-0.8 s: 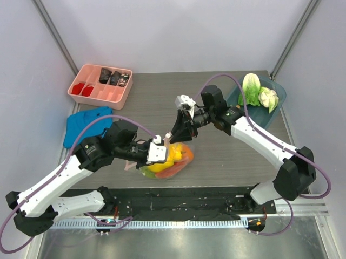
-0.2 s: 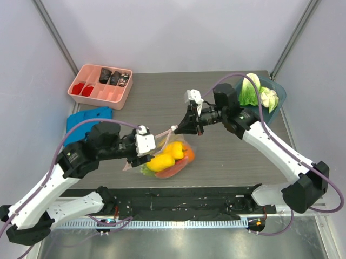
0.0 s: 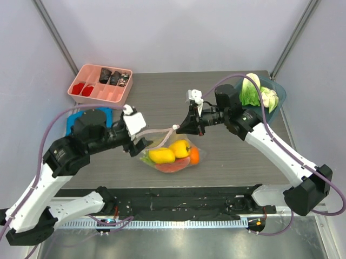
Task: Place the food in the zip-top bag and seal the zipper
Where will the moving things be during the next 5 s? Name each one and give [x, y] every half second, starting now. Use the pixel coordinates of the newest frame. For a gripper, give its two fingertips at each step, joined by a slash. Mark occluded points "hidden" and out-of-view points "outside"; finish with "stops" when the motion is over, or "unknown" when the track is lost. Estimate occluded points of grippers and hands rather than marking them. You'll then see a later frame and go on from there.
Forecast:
clear zip-top bag of toy food: [169, 151] [167, 151] [167, 150] [172, 145] [181, 138] [187, 135] [191, 134] [190, 137] [185, 144] [182, 149] [178, 143]
left gripper: [152, 141]/[144, 148] [176, 130]/[173, 134] [177, 129]/[175, 132] [168, 131]/[166, 132] [153, 136]/[152, 138] [153, 130]/[154, 137] [164, 113]/[168, 131] [169, 116]/[169, 122] [167, 112]/[156, 123] [165, 123]/[157, 131] [168, 124]/[166, 127]
right gripper: [176, 131]/[177, 133] [177, 130]/[178, 132] [178, 130]/[179, 132] [185, 123]/[187, 125] [197, 115]/[198, 117] [200, 114]/[201, 116] [199, 115]/[200, 117] [195, 117]/[196, 119] [185, 129]/[186, 131] [173, 138]/[174, 139] [172, 130]/[168, 145]

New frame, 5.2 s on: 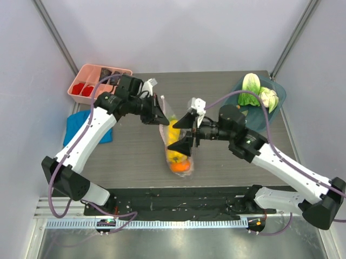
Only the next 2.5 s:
clear zip-top bag of toy food: [176, 140] [170, 148] [176, 160] [171, 150] [170, 145] [169, 141]
left gripper: [169, 122]/[168, 124] [174, 145]/[172, 146] [174, 139]/[172, 140] [168, 123]/[166, 125] [157, 99]/[158, 110] [144, 73]/[150, 97]
right gripper: [172, 126]/[167, 147] [225, 90]/[205, 109] [230, 94]/[211, 106] [222, 104]/[211, 111] [226, 98]/[214, 107] [232, 87]/[219, 102]

